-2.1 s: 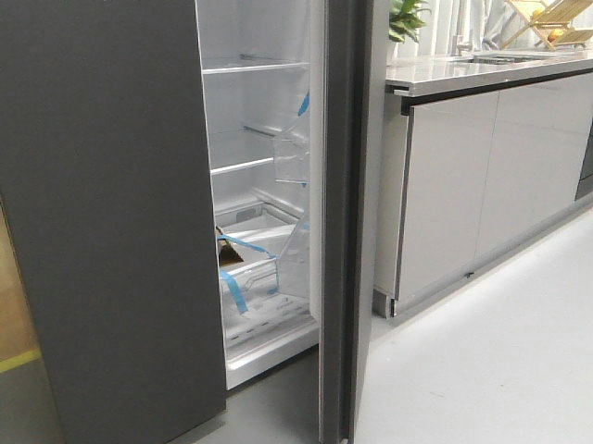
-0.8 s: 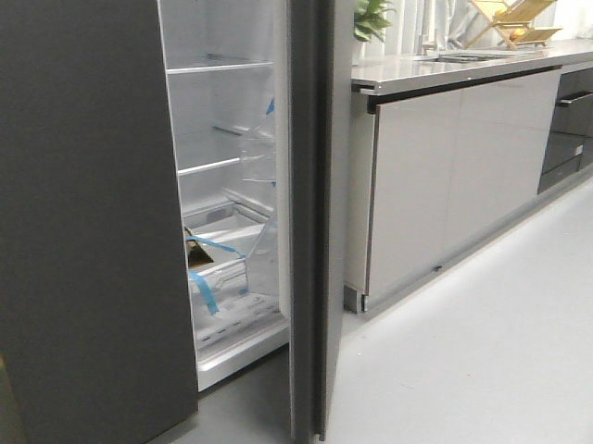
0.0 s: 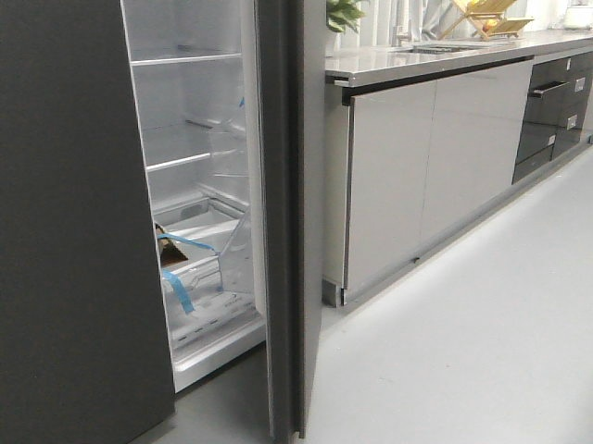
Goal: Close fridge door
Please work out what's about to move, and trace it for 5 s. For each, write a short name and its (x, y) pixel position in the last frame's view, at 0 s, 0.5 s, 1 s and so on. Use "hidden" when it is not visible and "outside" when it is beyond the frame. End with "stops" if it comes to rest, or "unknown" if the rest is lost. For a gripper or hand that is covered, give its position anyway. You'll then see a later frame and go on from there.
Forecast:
dark gray fridge door: (286, 205) (254, 211) (242, 215) (244, 217) (252, 219) (263, 221) (273, 222) (264, 222) (255, 222) stops

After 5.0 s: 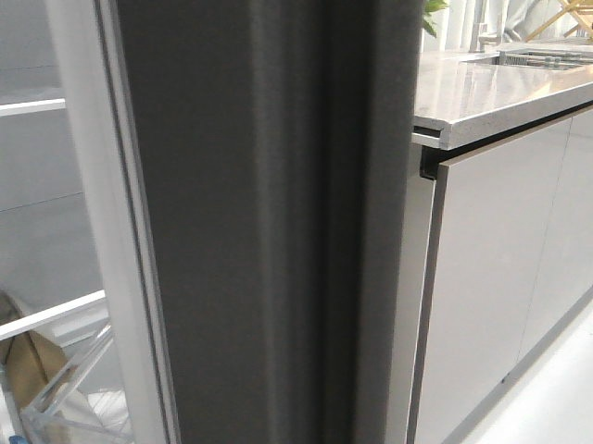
dark gray fridge door: (253, 222) (253, 222) (253, 222) (253, 222) (253, 222) (253, 222) (253, 222) (253, 222) (227, 222) (196, 222) (193, 222)

